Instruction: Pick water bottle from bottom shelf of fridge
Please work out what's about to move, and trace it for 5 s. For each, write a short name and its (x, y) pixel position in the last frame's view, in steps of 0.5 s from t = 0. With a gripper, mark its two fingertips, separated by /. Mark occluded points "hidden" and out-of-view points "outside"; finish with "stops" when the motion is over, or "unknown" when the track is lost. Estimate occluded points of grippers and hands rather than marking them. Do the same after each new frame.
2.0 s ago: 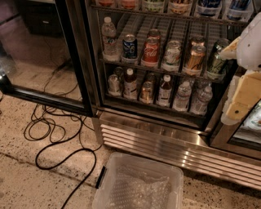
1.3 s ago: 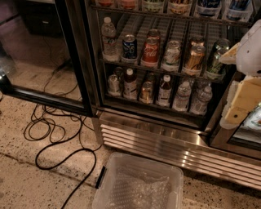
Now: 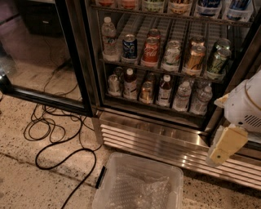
robot gripper: (215, 102)/(210, 164) (203, 127)/(188, 179) (194, 142)/(176, 186) (187, 151)/(169, 190) (175, 168)/(157, 196) (169, 175)/(153, 191) (167, 178)/(150, 189) (167, 173)/(150, 182) (175, 164)/(155, 175) (176, 159)/(156, 170) (177, 154)/(157, 164)

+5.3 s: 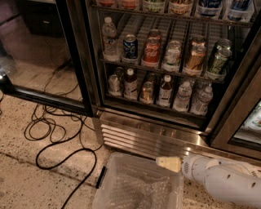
robot gripper: (178, 151)/(157, 160) (180, 147)/(159, 152) (180, 145)/(159, 150) (188, 142)/(161, 143) (192, 139)/(163, 138) (194, 136)/(165, 134) (197, 135)/(166, 130) (200, 131)/(170, 126) (202, 126)/(172, 121) (204, 122)/(174, 116) (205, 118)/(175, 112)

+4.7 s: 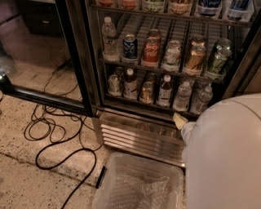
robot gripper: (205, 120)/(175, 114) (205, 118)/(175, 111) (206, 115)/(175, 109) (206, 112)/(175, 106) (207, 111)/(177, 105) (208, 108)/(180, 103) (210, 107)/(182, 102) (210, 105)/(184, 100) (210, 104)/(187, 99) (210, 103)/(190, 99) (210, 103)/(192, 99)

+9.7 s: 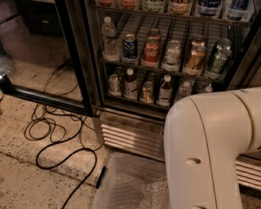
robot gripper: (208, 104)/(194, 100) (208, 104)/(194, 100) (209, 104)/(194, 100) (209, 104)/(194, 100) (209, 103)/(194, 99) (209, 103)/(194, 99) (209, 102)/(194, 98) (208, 101)/(193, 97) (208, 98)/(193, 95) stops

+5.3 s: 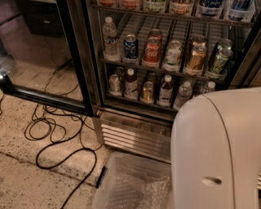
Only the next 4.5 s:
clear water bottle: (204, 98) (203, 100) (204, 103) (203, 106) (201, 111) hidden hidden hidden (193, 144) (190, 147)
clear water bottle: (201, 95) (201, 96) (202, 98) (202, 101) stops
robot gripper: (210, 100)/(195, 96) (210, 101)/(195, 97) (211, 104)/(195, 100) (210, 108)/(194, 103) (208, 113)/(193, 109) (207, 117)/(192, 112) (206, 120)/(190, 115) (204, 127)/(188, 122) (200, 146)/(185, 140) (197, 150)/(182, 144)

